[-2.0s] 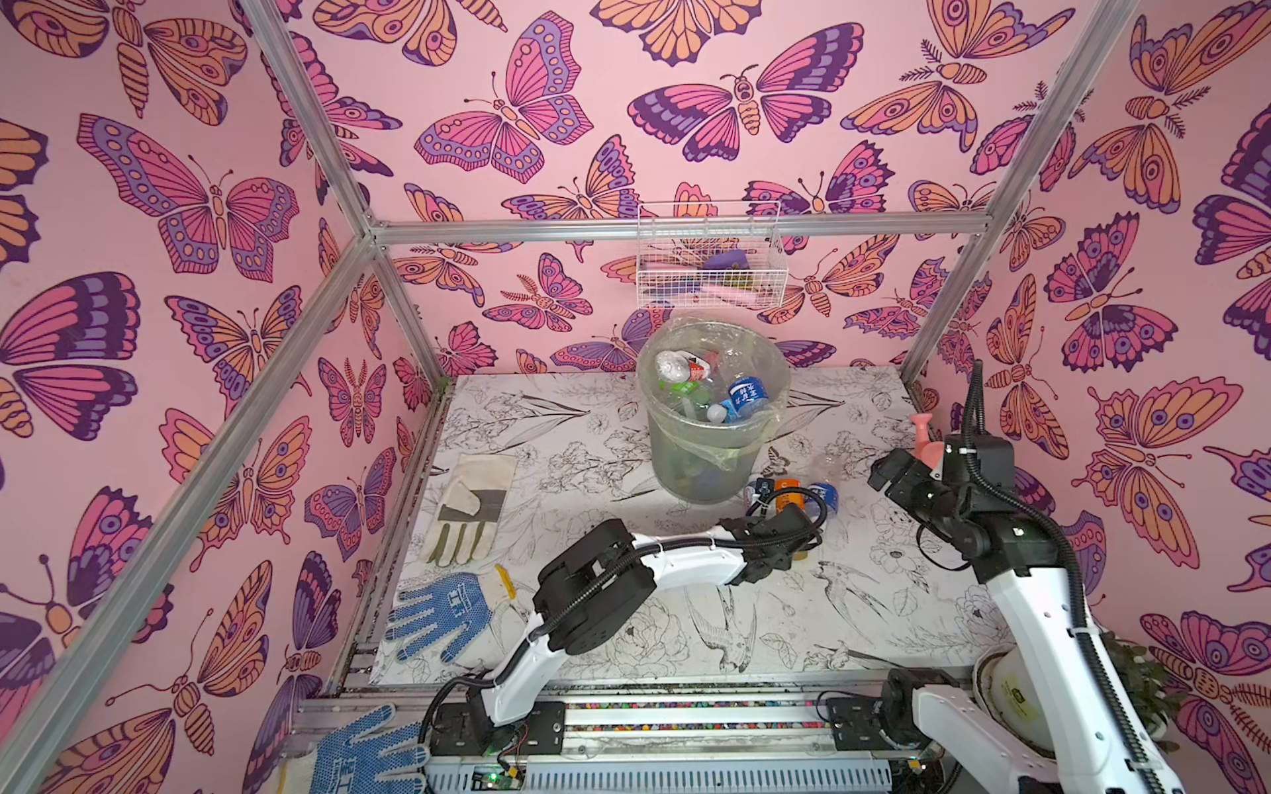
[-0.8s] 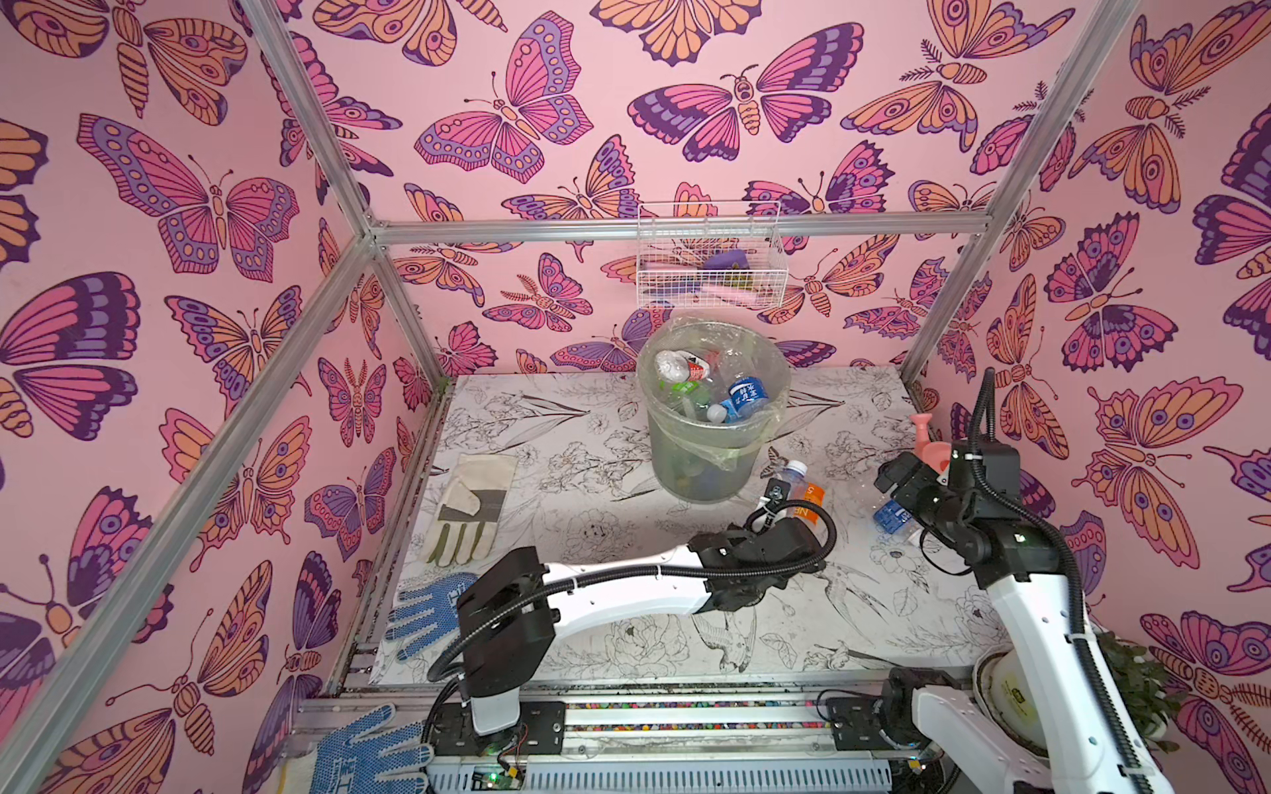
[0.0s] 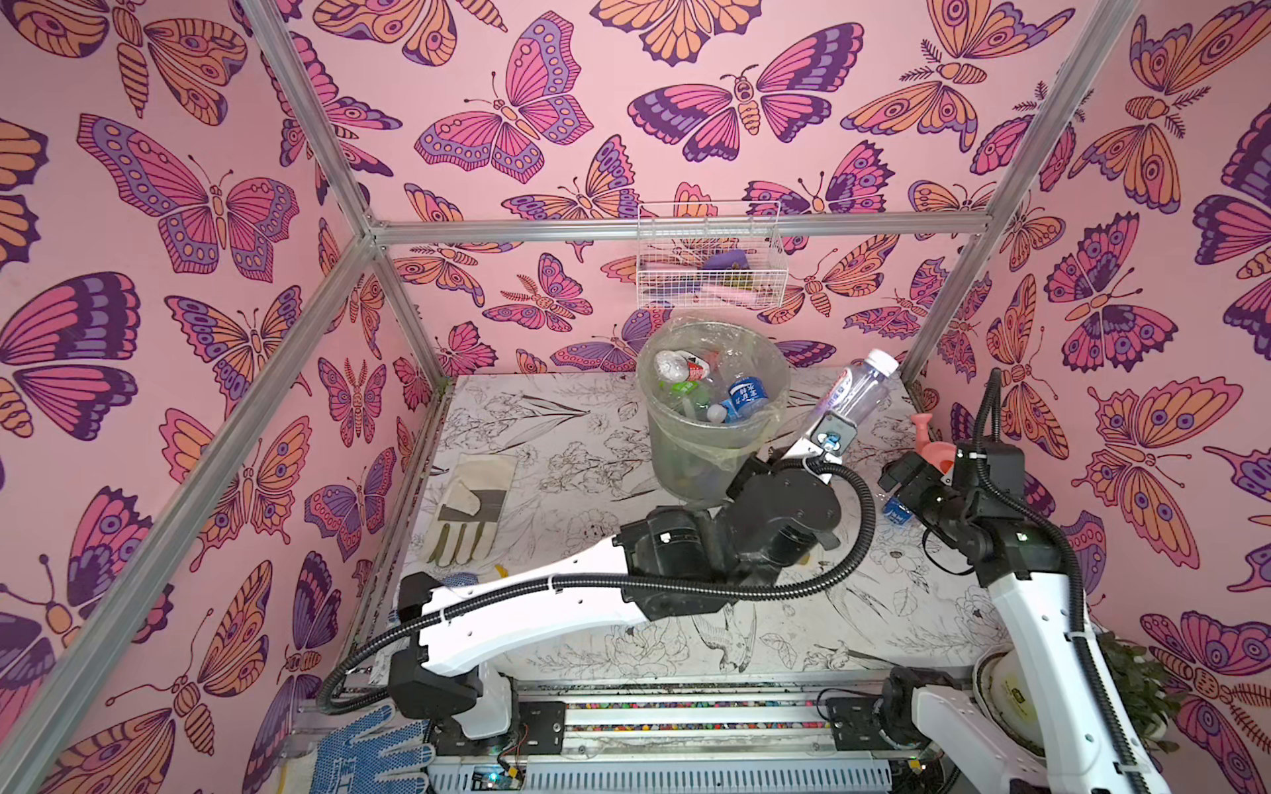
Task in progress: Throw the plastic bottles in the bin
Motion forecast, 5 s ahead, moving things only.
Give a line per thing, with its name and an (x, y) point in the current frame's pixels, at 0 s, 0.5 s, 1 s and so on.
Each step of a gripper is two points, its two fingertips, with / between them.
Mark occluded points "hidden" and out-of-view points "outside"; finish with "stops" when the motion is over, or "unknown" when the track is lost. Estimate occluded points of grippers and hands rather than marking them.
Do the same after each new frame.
clear bottle with white cap: (844, 405) (814, 282) (782, 316) (749, 351) (717, 385) stops
orange-label bottle: hidden (812, 524) (818, 527) (824, 529) (830, 532) (826, 528) (822, 528) (825, 528) (832, 503) (851, 418) (845, 333)
robot's left gripper: (801, 449)/(818, 460) (767, 343)/(786, 352) (706, 347)/(765, 375) (657, 329)/(736, 367) (564, 434)/(634, 450) (547, 495)/(608, 499) (546, 525)/(604, 524) (541, 537)/(597, 534) stops
robot's right gripper: (886, 467)/(929, 506) (885, 466)/(928, 505) (883, 466)/(926, 505) (883, 465)/(925, 503) (856, 491)/(899, 527) (823, 515)/(868, 545) (817, 512)/(854, 537) (814, 515)/(841, 531) (823, 507)/(839, 516) (850, 398)/(871, 406) (837, 303)/(862, 307)

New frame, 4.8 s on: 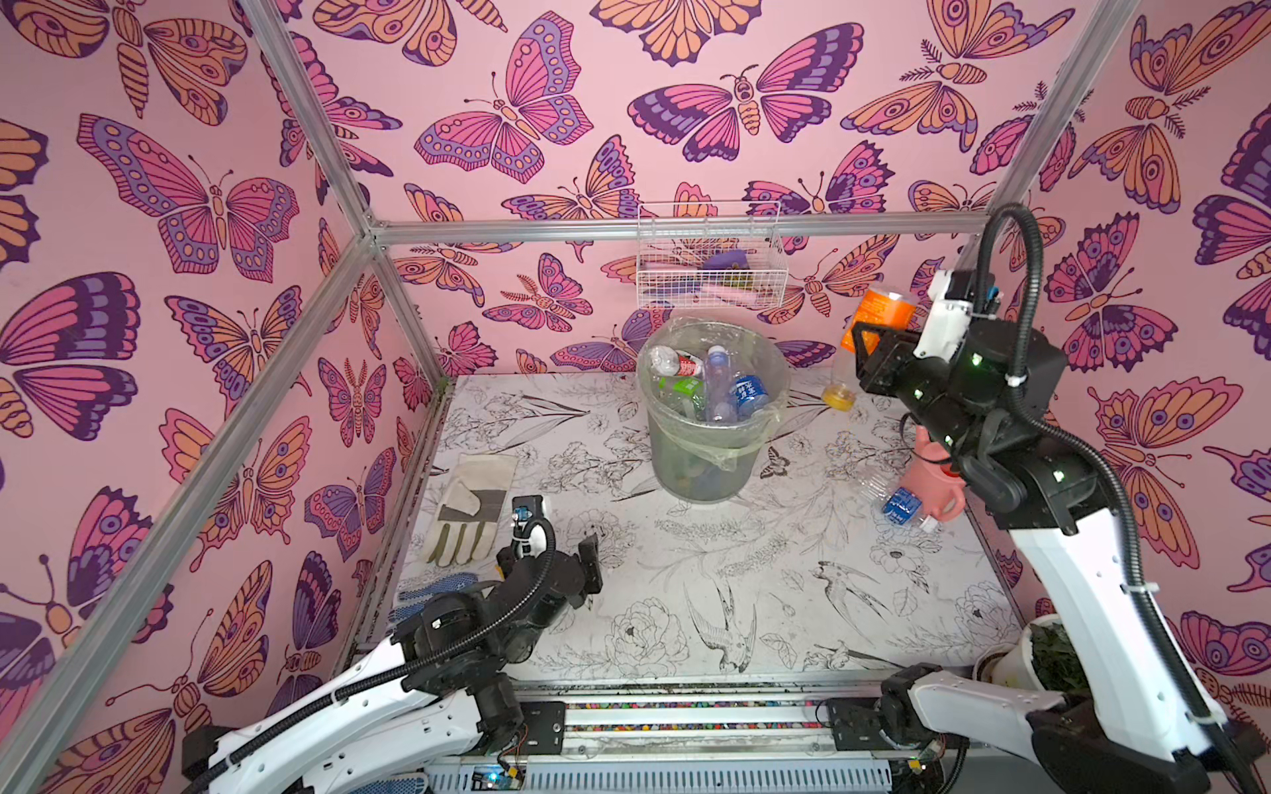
orange-label bottle: (866, 345) (801, 313) (760, 343) (765, 363) stops
robot's right gripper: (856, 326)/(880, 332) (786, 287)/(809, 289) (732, 318)/(785, 319) (784, 316)/(845, 320) (872, 377)/(925, 407) (873, 433)/(902, 479) (868, 442)/(877, 490) (870, 453)/(876, 498) (870, 466)/(875, 502) (872, 469)/(878, 502) (868, 453)/(889, 479)

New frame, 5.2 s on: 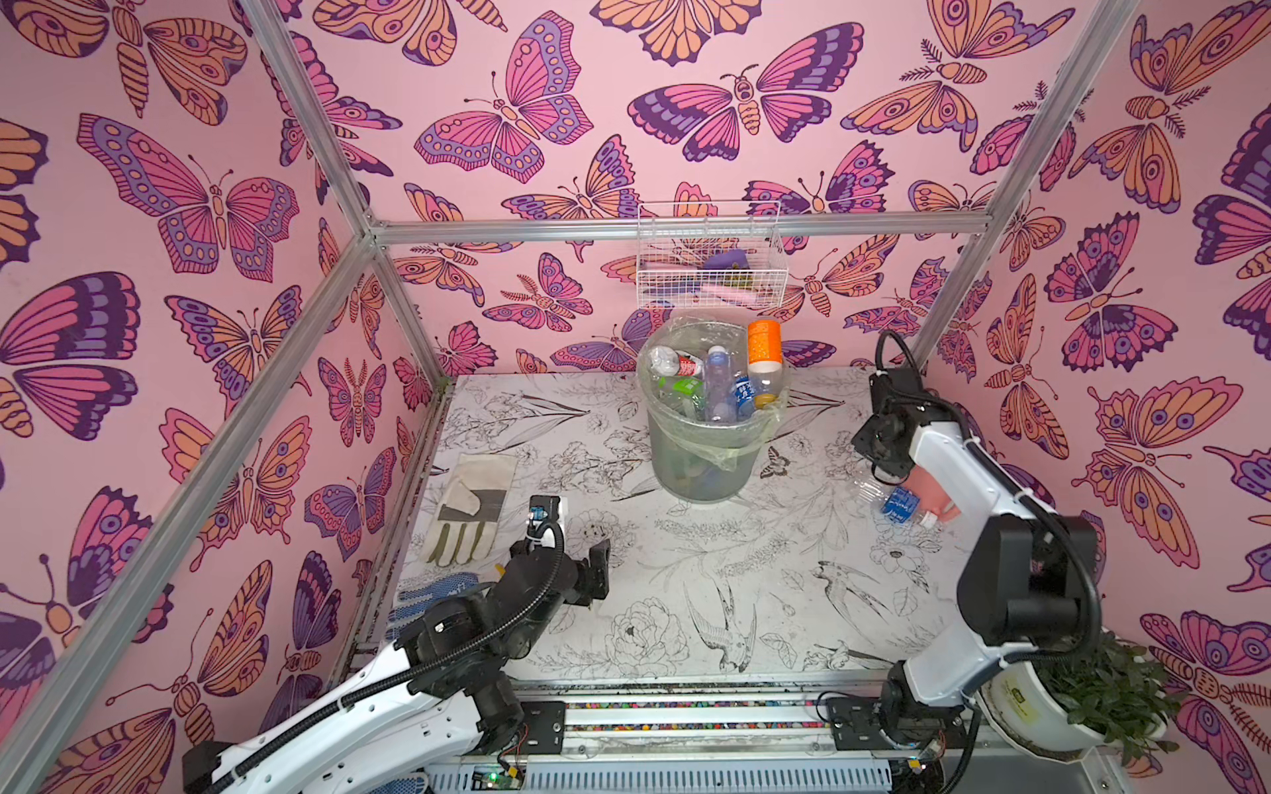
blue-label bottle: (892, 500) (892, 500) (896, 530) (900, 530) hidden hidden hidden hidden (840, 355) (792, 302) (727, 296)
robot's right gripper: (870, 449)/(887, 461) (872, 467)/(887, 472) (849, 508)/(864, 513) (862, 484)/(912, 516) (888, 519)/(936, 552) (874, 530)/(913, 553) (874, 528)/(890, 538) (849, 451)/(870, 458) (815, 362)/(840, 363) (767, 305)/(793, 301) (709, 309)/(733, 303)

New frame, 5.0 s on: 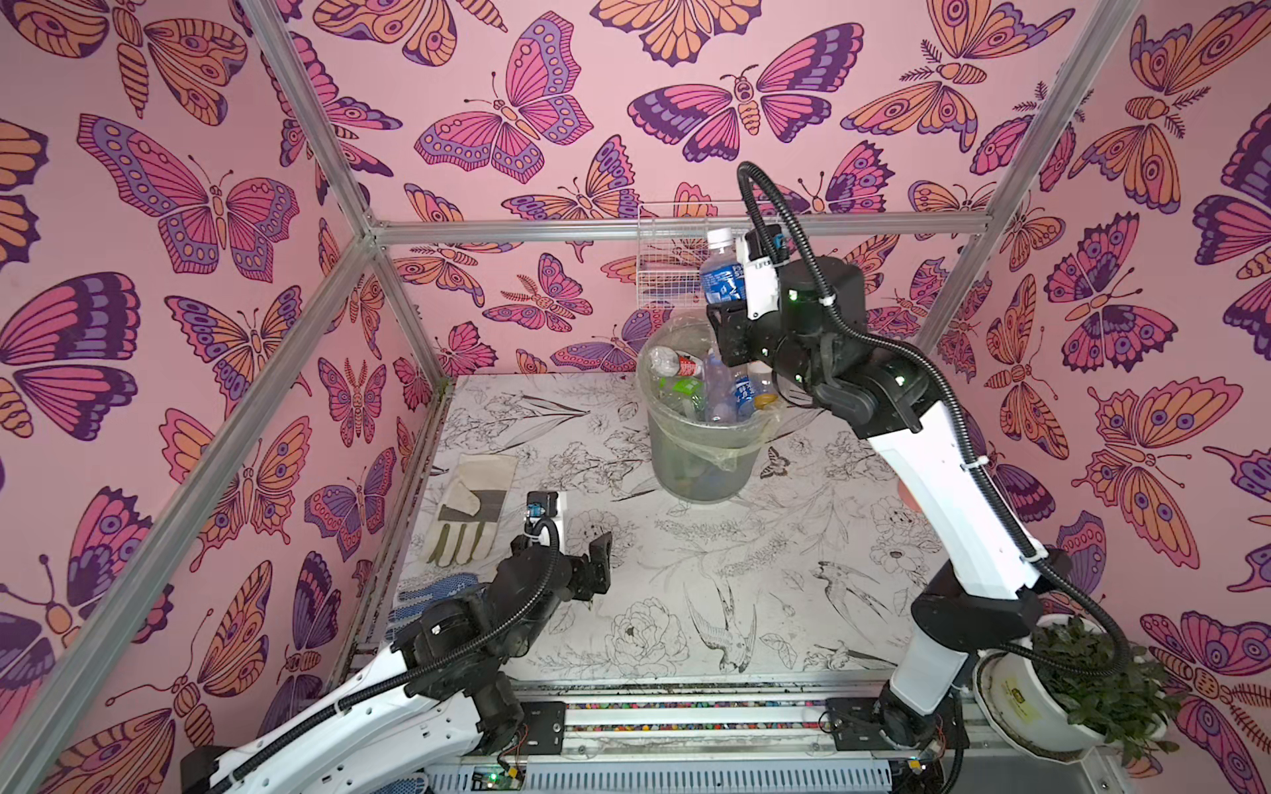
blue-label bottle: (727, 296) (737, 375) stops
robot's left gripper: (558, 530)/(610, 535) (555, 532)/(607, 537) (556, 526)/(608, 531) (543, 514)/(600, 520) (514, 487)/(575, 484) (492, 497)/(551, 490) (480, 521)/(535, 516) (472, 540)/(525, 534) (467, 538)/(520, 526) (473, 521)/(526, 509) (477, 505)/(530, 494)
robot's right gripper: (709, 309)/(733, 303) (703, 346)/(757, 338) (733, 329)/(792, 323) (772, 360)/(832, 356) (818, 426)/(882, 424) (831, 499)/(886, 497) (834, 527)/(889, 526) (836, 529)/(891, 530) (839, 509)/(893, 515) (854, 491)/(907, 505) (854, 484)/(908, 499)

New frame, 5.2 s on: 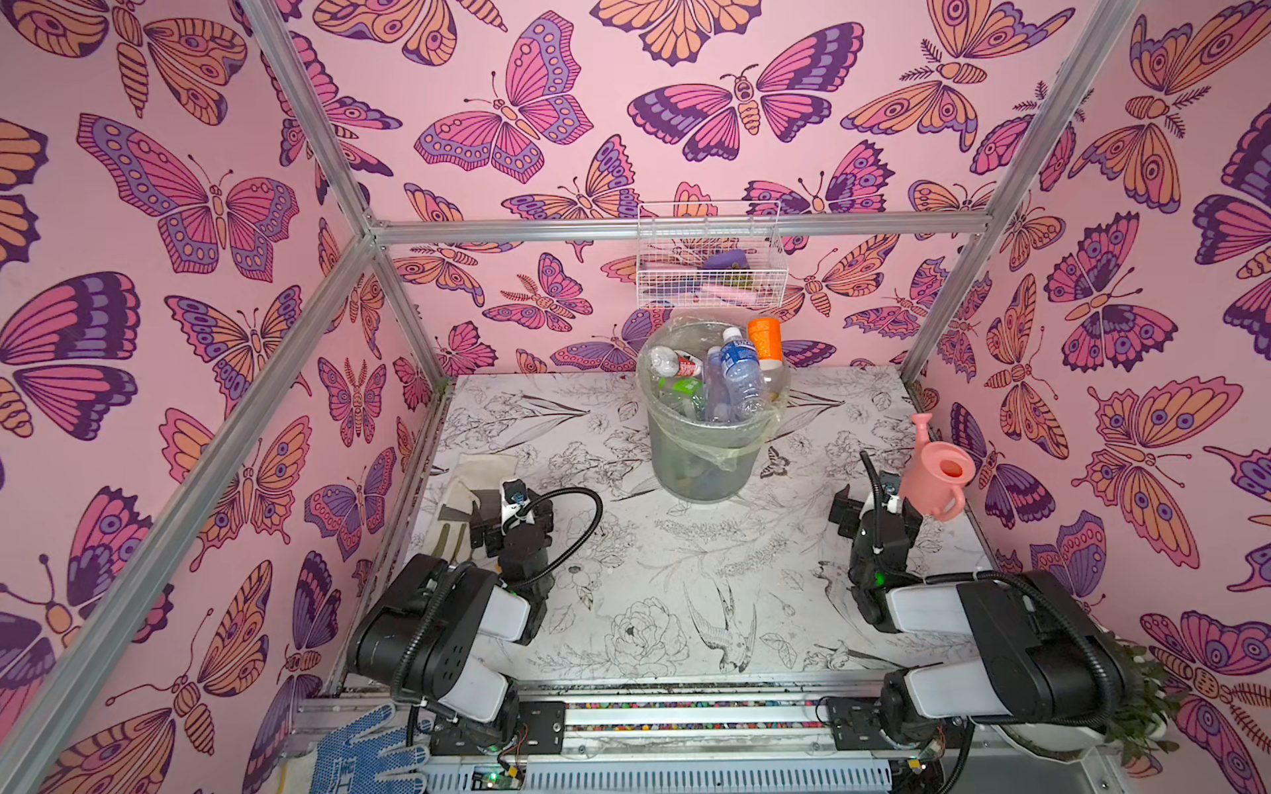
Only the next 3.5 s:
robot's left gripper: (476, 503)/(528, 491) (483, 505)/(535, 496) (500, 497)/(552, 497) (488, 478)/(537, 475) (493, 486)/(542, 483) (494, 490)/(543, 487) (502, 487)/(550, 487) (504, 487)/(551, 488)
robot's right gripper: (848, 487)/(902, 500) (832, 492)/(885, 499) (829, 479)/(881, 484) (834, 475)/(884, 482) (833, 477)/(882, 483) stops

